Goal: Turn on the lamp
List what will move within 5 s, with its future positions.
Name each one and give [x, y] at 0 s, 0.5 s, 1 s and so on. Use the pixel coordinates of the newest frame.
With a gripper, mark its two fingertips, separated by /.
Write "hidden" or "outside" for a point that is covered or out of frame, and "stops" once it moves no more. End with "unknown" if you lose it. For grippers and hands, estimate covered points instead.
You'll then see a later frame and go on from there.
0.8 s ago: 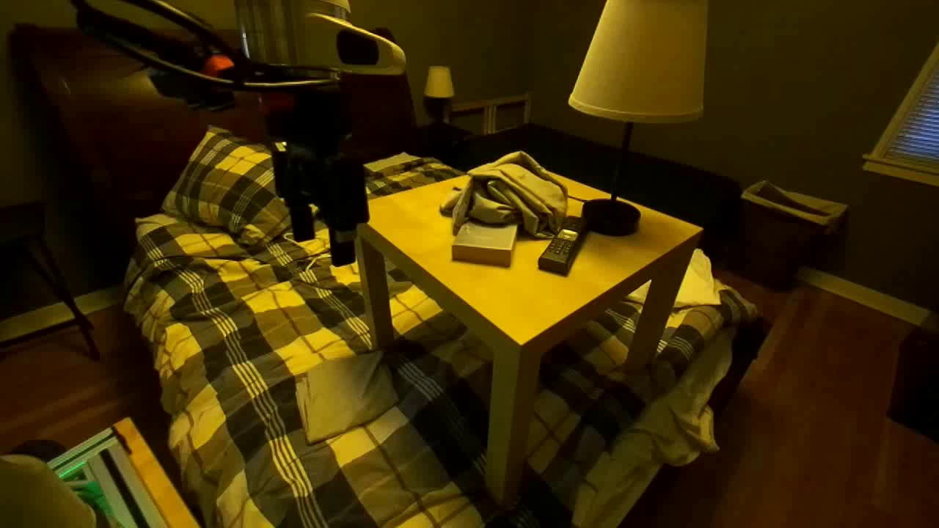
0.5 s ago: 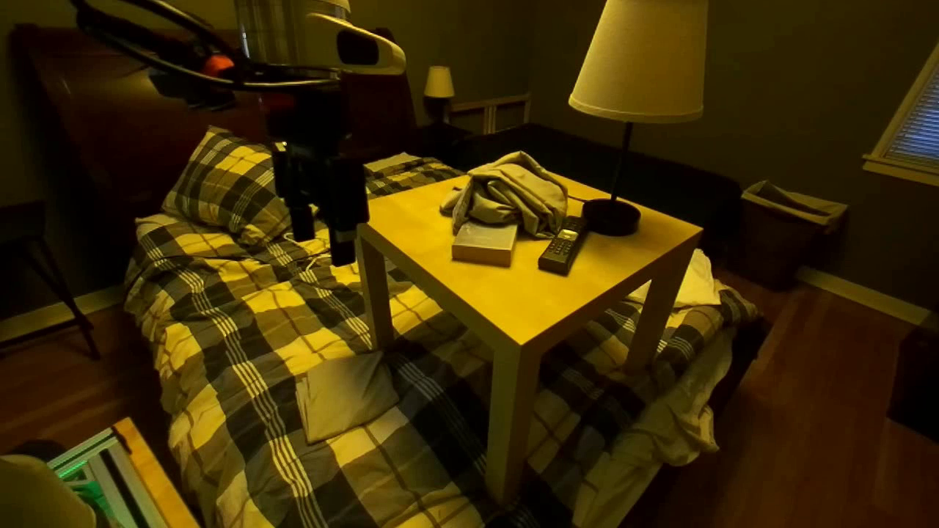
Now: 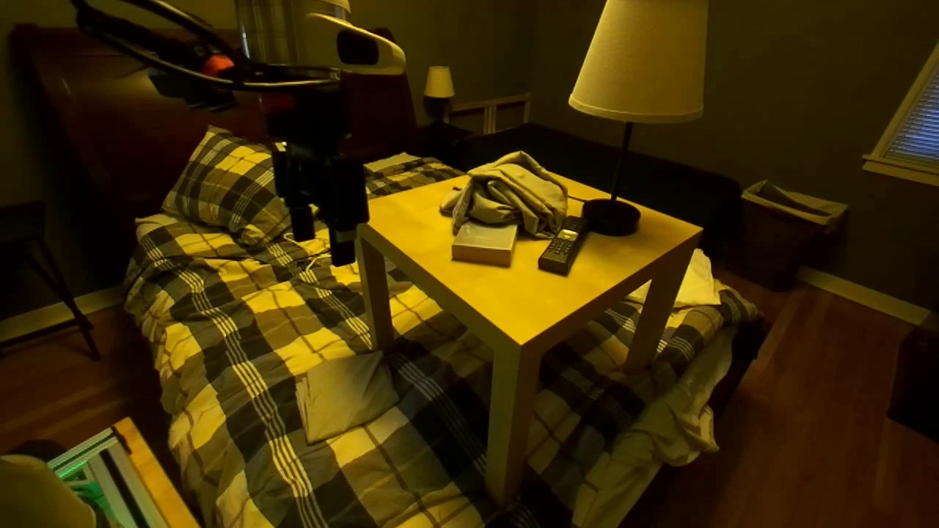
gripper: [347, 264]/[309, 243] [347, 264]/[309, 243] [407, 227]/[367, 208] [505, 205]/[463, 185] [563, 205]/[521, 188] [604, 211]/[563, 193] [607, 210]/[566, 192] [605, 202]/[566, 185] [606, 207]/[589, 201] [612, 207]/[612, 207] [617, 207]/[617, 207]

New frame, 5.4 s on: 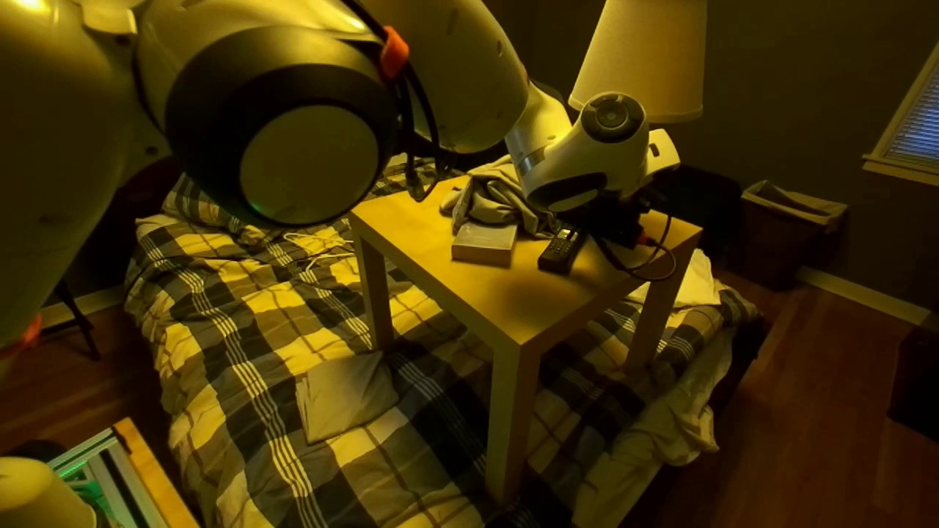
gripper: [618, 210]/[618, 210] [618, 210]/[618, 210] [622, 211]/[621, 211] [621, 211]/[620, 211] [620, 212]/[619, 212] [617, 213]/[617, 213] [616, 214]/[616, 213] [615, 213]/[615, 213] [614, 205]/[614, 205] [592, 199]/[569, 191] [583, 160]/[533, 141]

